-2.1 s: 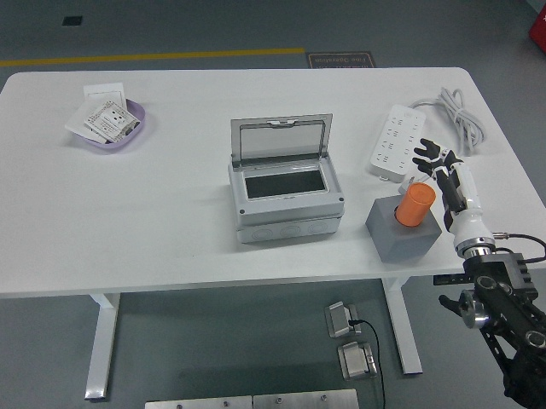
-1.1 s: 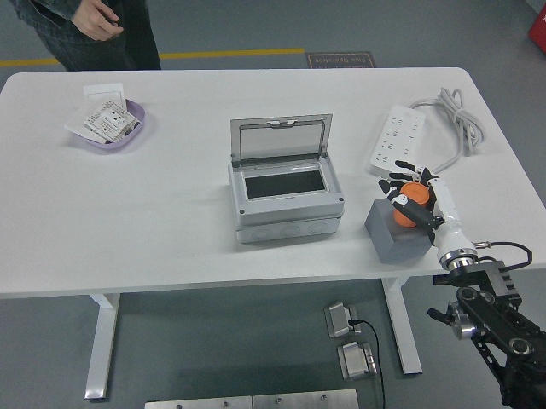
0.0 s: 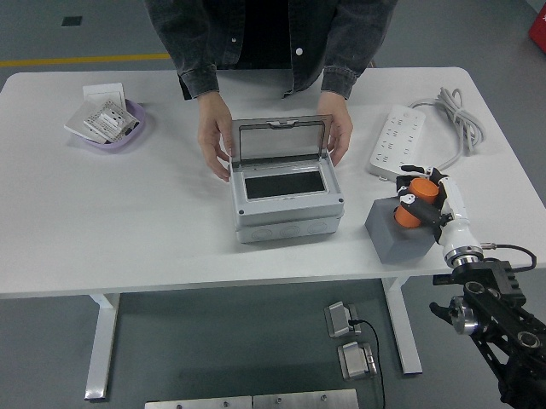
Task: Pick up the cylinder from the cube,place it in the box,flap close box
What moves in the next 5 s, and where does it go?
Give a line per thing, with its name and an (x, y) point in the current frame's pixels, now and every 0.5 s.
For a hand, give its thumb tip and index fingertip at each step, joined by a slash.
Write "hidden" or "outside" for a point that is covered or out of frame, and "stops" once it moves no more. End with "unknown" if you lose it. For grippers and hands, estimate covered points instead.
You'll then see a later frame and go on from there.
orange cylinder: (416, 203) (420, 194) (393, 175) (337, 157) (290, 154) (276, 166) (282, 173) (289, 170) (290, 174) (288, 184) hidden
white and black robot hand: (401, 190)/(401, 168) (404, 177)/(403, 164) (372, 164)/(368, 148) (312, 156)/(305, 138) (265, 159)/(257, 136) (251, 175)/(242, 152) (259, 183)/(249, 161) (266, 179)/(256, 158) (256, 180)/(254, 155) (244, 176)/(253, 144) (247, 150)/(258, 118)
human hand on the left: (231, 154)/(229, 167) (232, 155)/(230, 168) (236, 151)/(233, 160) (239, 150)/(234, 154) (239, 150)/(235, 153) (239, 150)/(235, 153) (239, 150)/(234, 153) (239, 150)/(232, 153) (239, 150)/(229, 154) (238, 149)/(229, 153) (236, 148)/(229, 150)

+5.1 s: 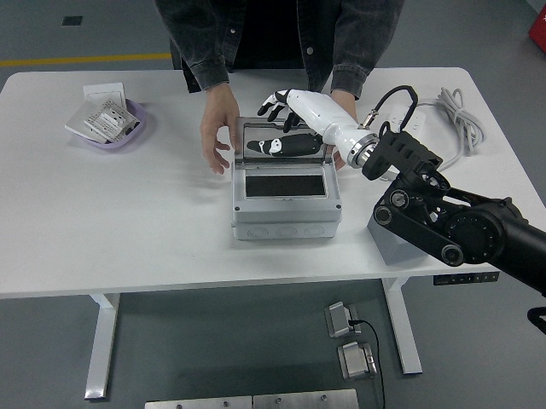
transparent hinged box lid: (286, 141) (286, 141) (286, 141) (285, 149) (285, 157) (285, 167) (286, 177) stops
white and black robot hand: (247, 145)/(258, 113) (252, 107)/(265, 78) (270, 123)/(284, 99) (268, 144)/(279, 117) (264, 163)/(273, 133) (266, 176)/(275, 147) (283, 173)/(293, 145) (322, 147)/(335, 123) (398, 124)/(409, 102) (446, 135)/(454, 97) (453, 136)/(452, 106)
human hand on the left: (235, 147)/(229, 149) (71, 14)/(61, 18) outside outside (163, 87)/(163, 104) (245, 151)/(234, 151) (245, 149)/(236, 146) outside outside outside outside
human hand on the right: (332, 143)/(337, 168) (224, 84)/(230, 89) (80, 59)/(90, 67) (181, 59)/(192, 72) (290, 96)/(304, 107) (319, 144)/(336, 151) (322, 141)/(338, 149) outside outside outside outside

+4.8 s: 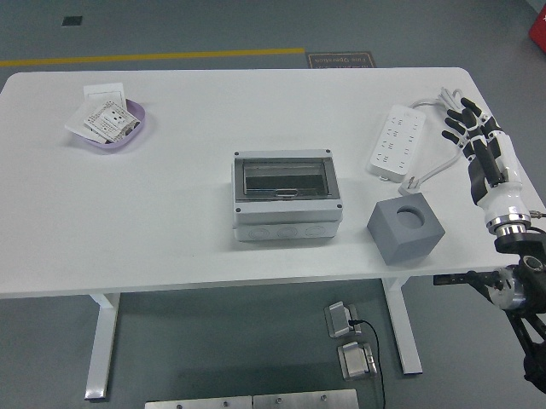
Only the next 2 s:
white and black robot hand: (458, 142)/(462, 101) (446, 126)/(437, 115) (437, 135)/(429, 117) (435, 145)/(432, 110) (438, 139)/(436, 103)

